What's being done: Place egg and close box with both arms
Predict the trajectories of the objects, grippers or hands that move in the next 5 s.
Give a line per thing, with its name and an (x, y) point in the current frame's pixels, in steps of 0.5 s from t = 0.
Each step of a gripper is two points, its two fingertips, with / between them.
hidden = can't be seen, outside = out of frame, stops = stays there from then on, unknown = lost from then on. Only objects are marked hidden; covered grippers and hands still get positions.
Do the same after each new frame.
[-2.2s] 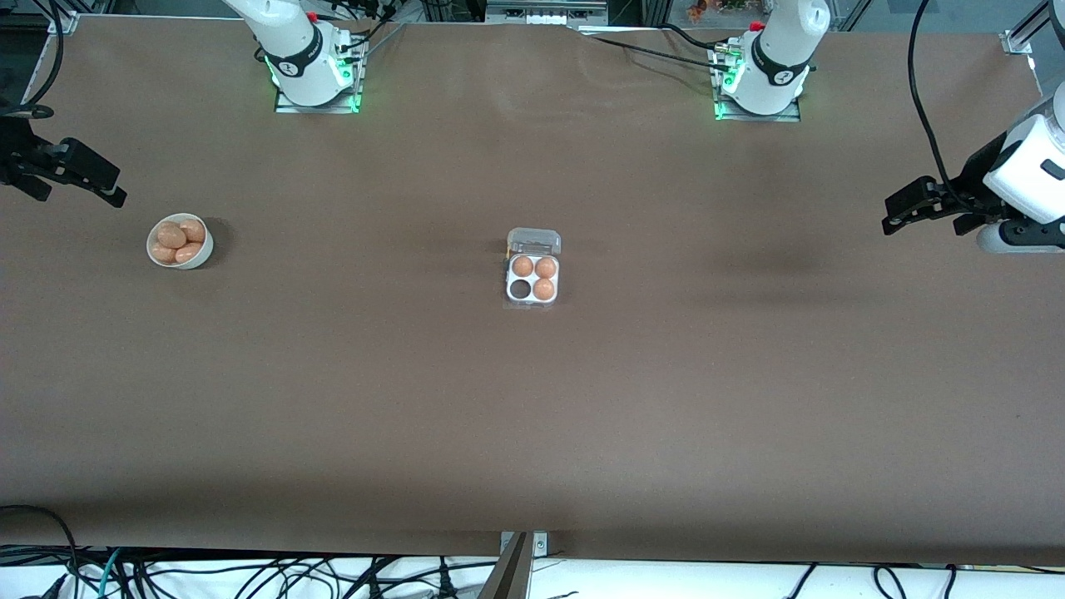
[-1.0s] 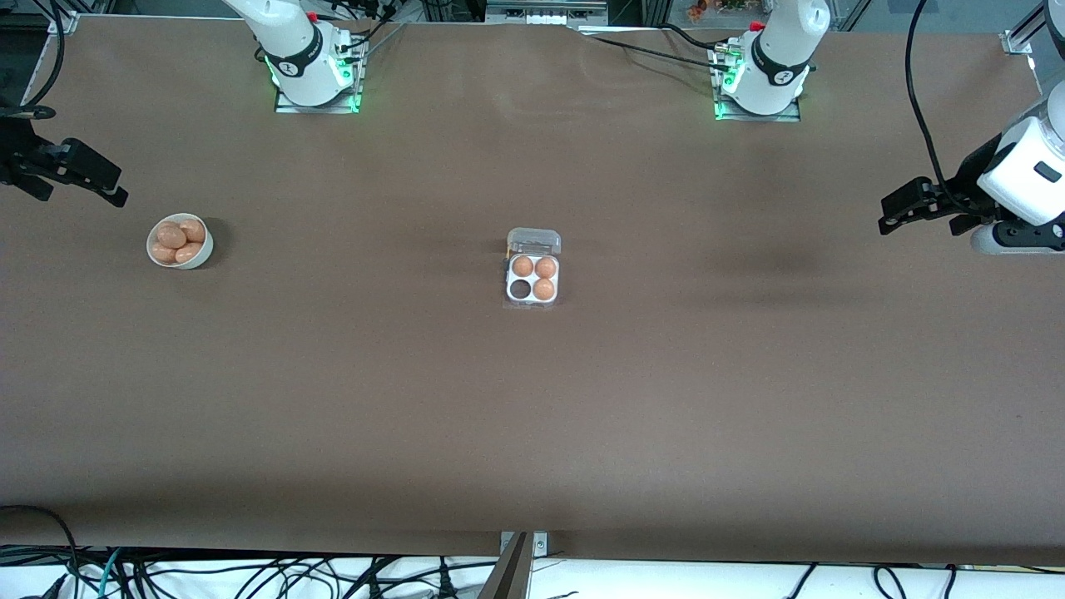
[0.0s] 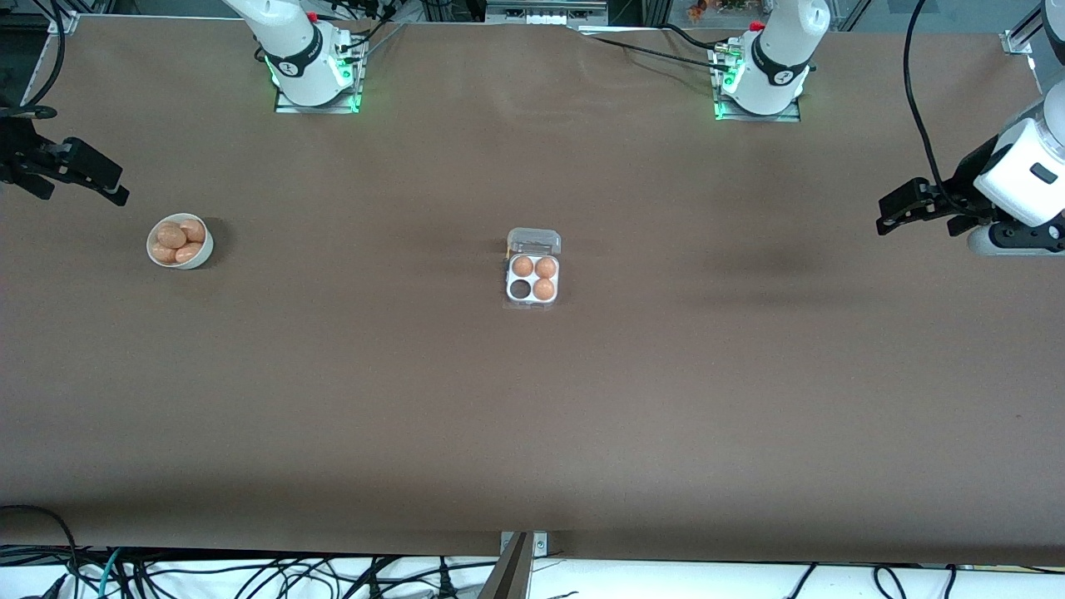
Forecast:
robot's right gripper: (53, 193)/(121, 199) (53, 193)/(121, 199) (53, 193)/(122, 199) (59, 194)/(127, 199) (86, 204)/(151, 208) (105, 242)/(161, 251) (104, 247)/(155, 254) (133, 243)/(179, 248) (133, 239)/(178, 242) (143, 236)/(187, 238) (145, 234)/(186, 236)

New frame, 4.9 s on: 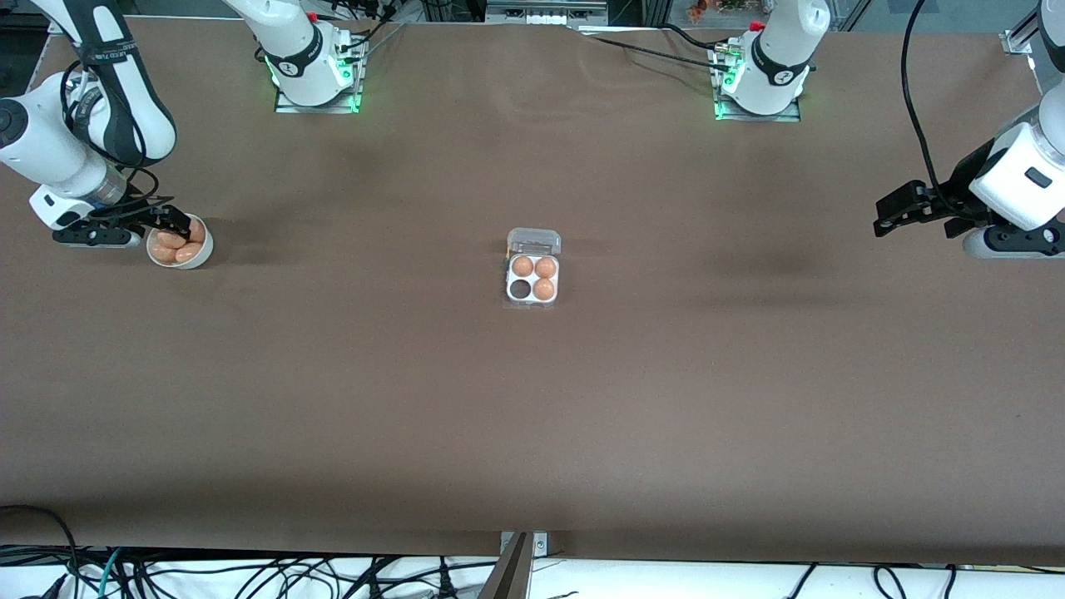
brown egg: (171, 236) (171, 236) (171, 236) (171, 236) (171, 236) (171, 236) (171, 236) (168, 239) (161, 244) (173, 260) (235, 279)
robot's right gripper: (143, 234)/(186, 236) (149, 234)/(186, 235) (154, 235)/(184, 236) (159, 236)/(182, 236) (159, 236)/(181, 236) (159, 236)/(181, 237) (159, 236)/(181, 237) (157, 238)/(179, 239) (149, 240)/(172, 241) (155, 259)/(179, 259) (219, 280)/(245, 278)

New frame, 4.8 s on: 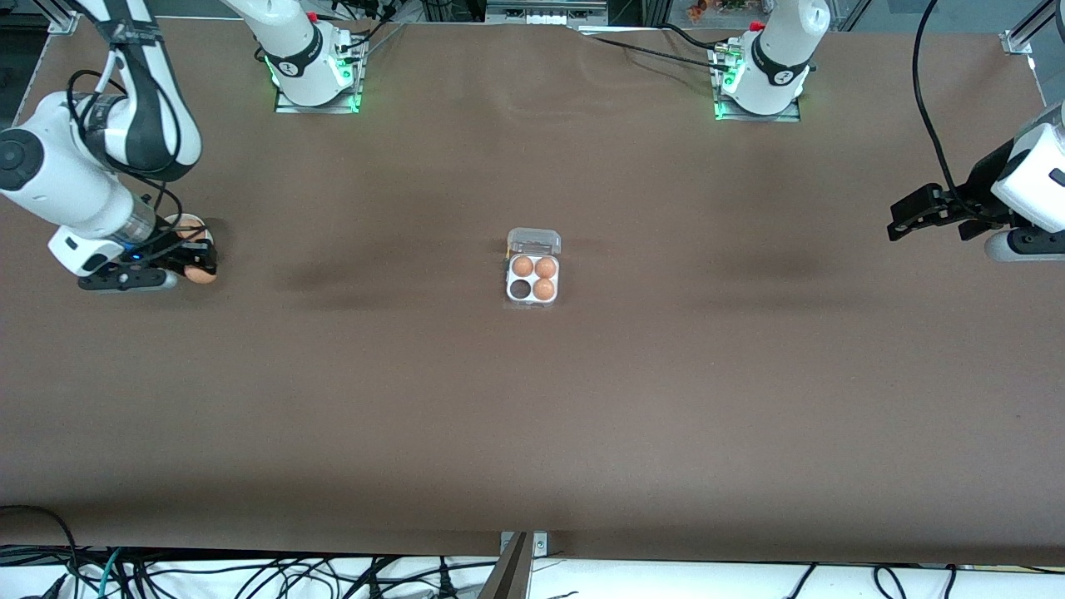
brown egg: (198, 273) (285, 288) (385, 296) hidden hidden hidden hidden hidden hidden (519, 288) (519, 288)
robot's left gripper: (894, 233)/(960, 232) (894, 233)/(960, 232) (893, 233)/(960, 232) (894, 233)/(960, 232) (894, 233)/(960, 232) (894, 233)/(960, 232) (894, 233)/(960, 232) (894, 233)/(960, 232) (893, 234)/(959, 232) (889, 236)/(955, 235) (859, 240)/(923, 238)
robot's right gripper: (188, 272)/(212, 271) (271, 287)/(296, 285) (372, 294)/(396, 294) (452, 285)/(476, 286) (501, 270)/(524, 271) (512, 275)/(534, 276) (510, 281)/(532, 282) (505, 284)/(539, 286) (492, 291)/(537, 295) (435, 318)/(484, 323) (340, 332)/(391, 338)

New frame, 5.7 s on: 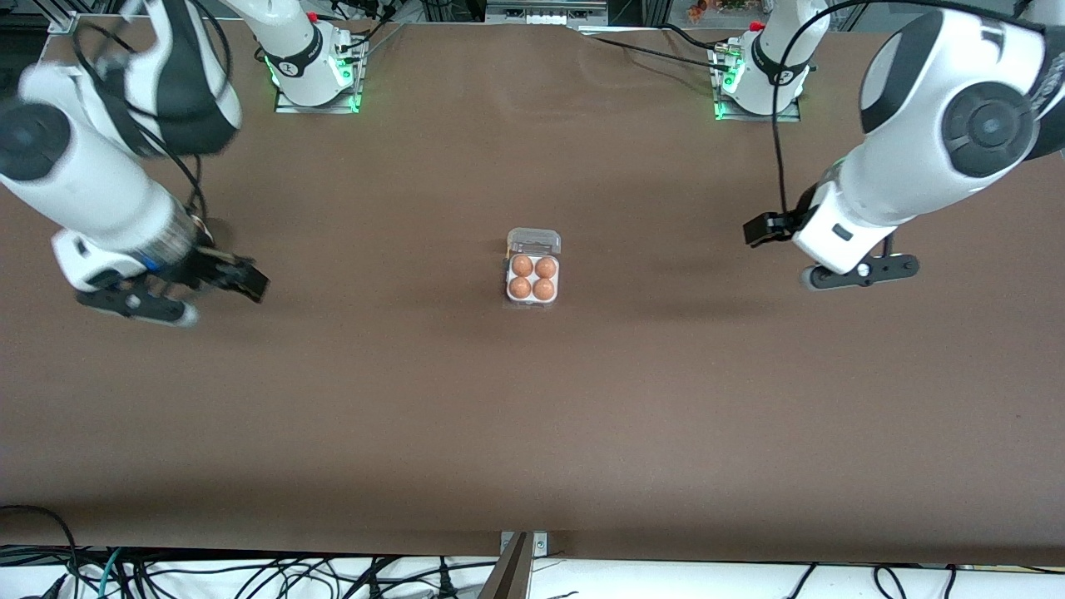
robot's left gripper: (756, 240)/(815, 232) (690, 235)/(745, 225) (645, 224)/(687, 218) (634, 206)/(645, 205) (603, 199)/(611, 198) (560, 203)/(568, 202) (544, 205)/(549, 205) (535, 210)/(539, 210) (531, 213)/(535, 213) stops
robot's right gripper: (200, 285)/(257, 297) (105, 193)/(172, 203) (65, 177)/(136, 182) (77, 193)/(144, 197) (84, 199)/(150, 202) stops

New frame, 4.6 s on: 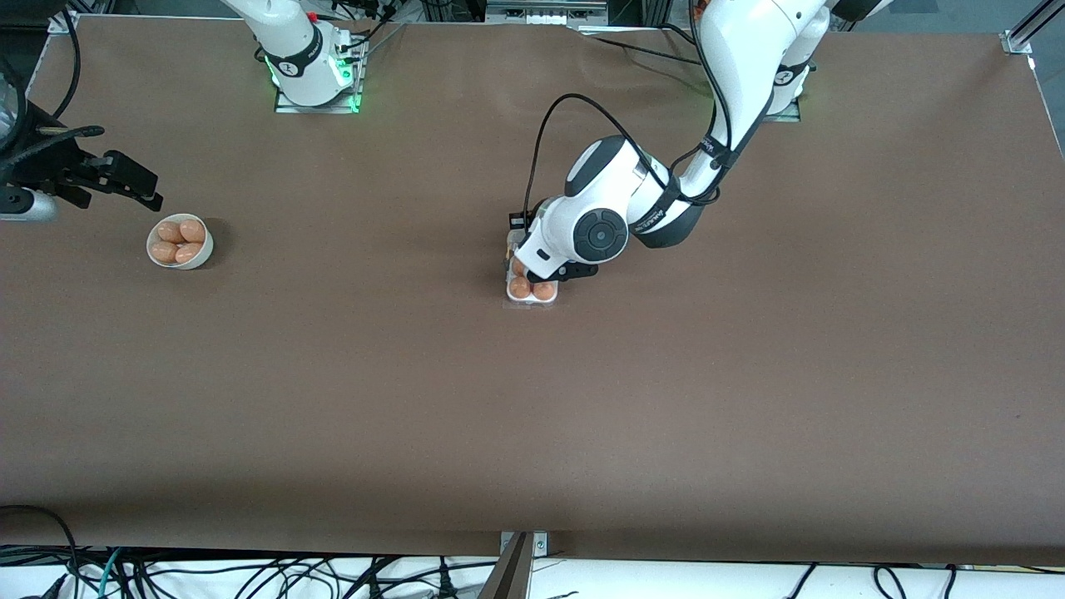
robot's left gripper: (530, 213)/(534, 213) (527, 219)/(531, 218) (526, 223)/(530, 223) (529, 224)/(531, 224) (531, 224)/(533, 224) (533, 228)/(535, 228) (535, 240)/(538, 240) (533, 244)/(540, 243) (548, 281)/(587, 276) (633, 305)/(688, 295) (753, 312)/(814, 294)

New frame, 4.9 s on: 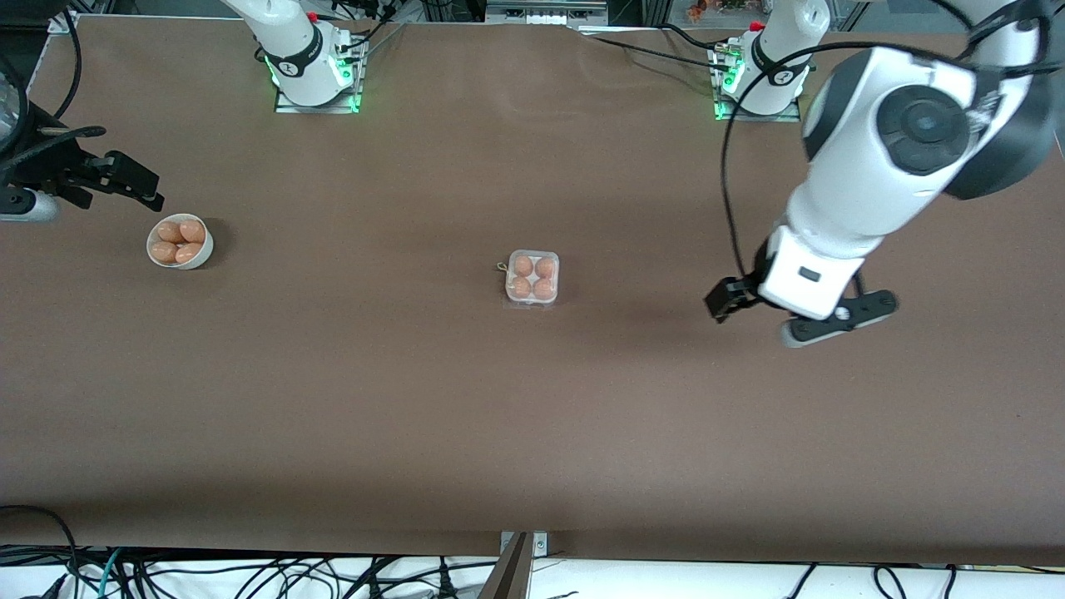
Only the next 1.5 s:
robot's left gripper: (718, 315)/(776, 298) (855, 305)/(924, 294) (884, 257)/(956, 256) (872, 250)/(939, 252)

